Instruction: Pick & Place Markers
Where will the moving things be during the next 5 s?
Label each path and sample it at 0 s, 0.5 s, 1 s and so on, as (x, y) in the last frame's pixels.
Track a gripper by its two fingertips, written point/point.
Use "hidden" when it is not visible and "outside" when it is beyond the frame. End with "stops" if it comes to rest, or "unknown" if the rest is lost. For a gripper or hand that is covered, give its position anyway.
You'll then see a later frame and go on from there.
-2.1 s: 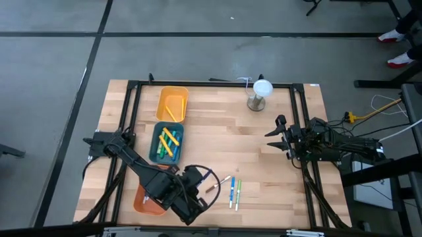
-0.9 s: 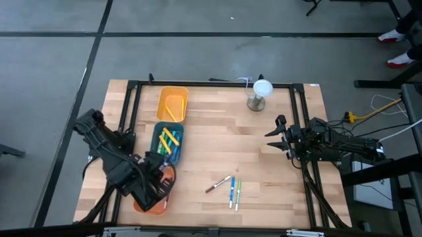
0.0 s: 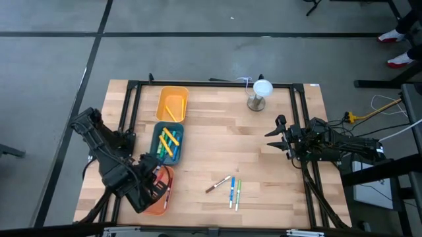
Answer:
robot's left gripper: (153, 176)/(154, 177) (152, 174)/(153, 175) (151, 178)/(151, 179) (154, 178)/(155, 179) (154, 186)/(155, 187) (152, 188)/(153, 189) (154, 188)/(154, 189) (152, 191)/(152, 192) (151, 189)/(153, 191) (152, 186)/(154, 188) (176, 170)/(179, 172)

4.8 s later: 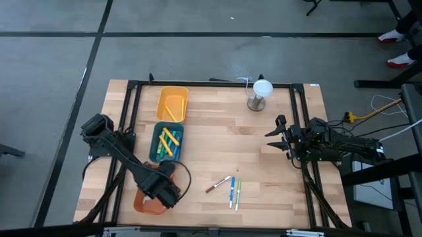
brown and white marker: (218, 184) (218, 184) (218, 184) (218, 184) (218, 184) (218, 184) (218, 184) (218, 184) (218, 183) (215, 179) (221, 170)
robot's left gripper: (162, 180)/(165, 182) (188, 161)/(190, 164) (215, 153)/(216, 156) (217, 151)/(219, 154) (225, 155)/(227, 158) (233, 160)/(236, 166) (226, 172)/(228, 178) (222, 180)/(224, 186) (215, 179)/(217, 184) (214, 176)/(215, 177) (221, 170)/(222, 171)

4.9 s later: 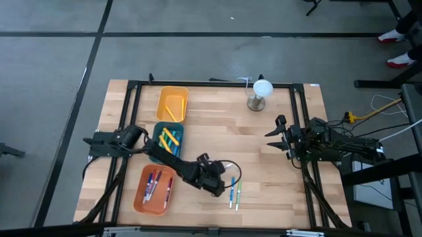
brown and white marker: (218, 171) (235, 165) (250, 158) (242, 159) (231, 160) (218, 162) (206, 164) (198, 159) (169, 139) (162, 153) (159, 165)
robot's left gripper: (220, 171)/(220, 172) (237, 162)/(238, 163) (250, 157)/(250, 158) (246, 160)/(247, 161) (225, 157)/(225, 158) (208, 156)/(209, 157) (204, 163)/(204, 164) (198, 159)/(199, 160) (170, 140)/(171, 141) (162, 155)/(162, 155) (164, 170)/(165, 171)

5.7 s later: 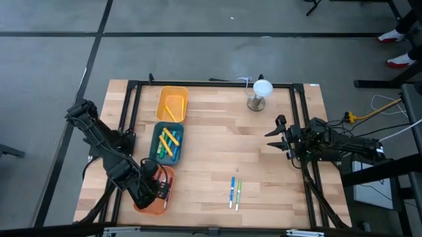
brown and white marker: (154, 182) (155, 188) (157, 192) stops
red and white marker: (168, 193) (168, 193) (168, 193) (168, 193) (167, 193) (163, 192) stops
robot's left gripper: (157, 191)/(158, 192) (153, 194)/(154, 195) (153, 194)/(155, 195) (156, 192)/(158, 192) (158, 189)/(161, 190) (164, 181)/(170, 183) (180, 174)/(184, 177) (212, 173)/(214, 179) (230, 176)/(231, 182) (231, 171)/(232, 177) (233, 177)/(233, 183)

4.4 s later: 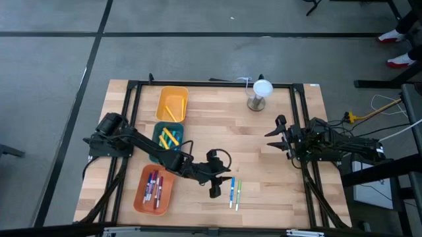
blue and white marker: (232, 192) (232, 192) (232, 192) hidden hidden hidden hidden (219, 194) stops
robot's left gripper: (232, 171)/(232, 178) (231, 175)/(231, 181) (241, 177)/(243, 182) (238, 186)/(241, 190) (236, 191)/(239, 196) (237, 191)/(239, 195) (236, 190)/(238, 195) (234, 191)/(236, 195) (228, 196)/(228, 202) (220, 197)/(220, 203) (218, 195)/(219, 200)

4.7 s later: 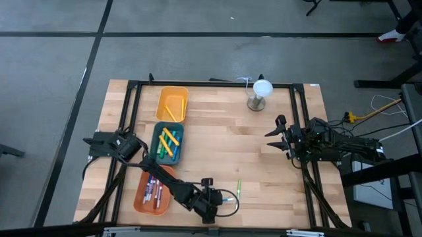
blue and white marker: (218, 200) (217, 195) (215, 190) (218, 169) (215, 157) (207, 155) (195, 162) (180, 177) hidden hidden hidden
robot's left gripper: (219, 198)/(220, 203) (218, 196)/(218, 197) (217, 190)/(218, 191) (219, 169)/(219, 170) (215, 155)/(215, 156) (208, 156)/(208, 157) (196, 161)/(197, 162) (181, 178)/(182, 179) (163, 198)/(164, 198) (150, 197)/(151, 197) (148, 184)/(149, 185)

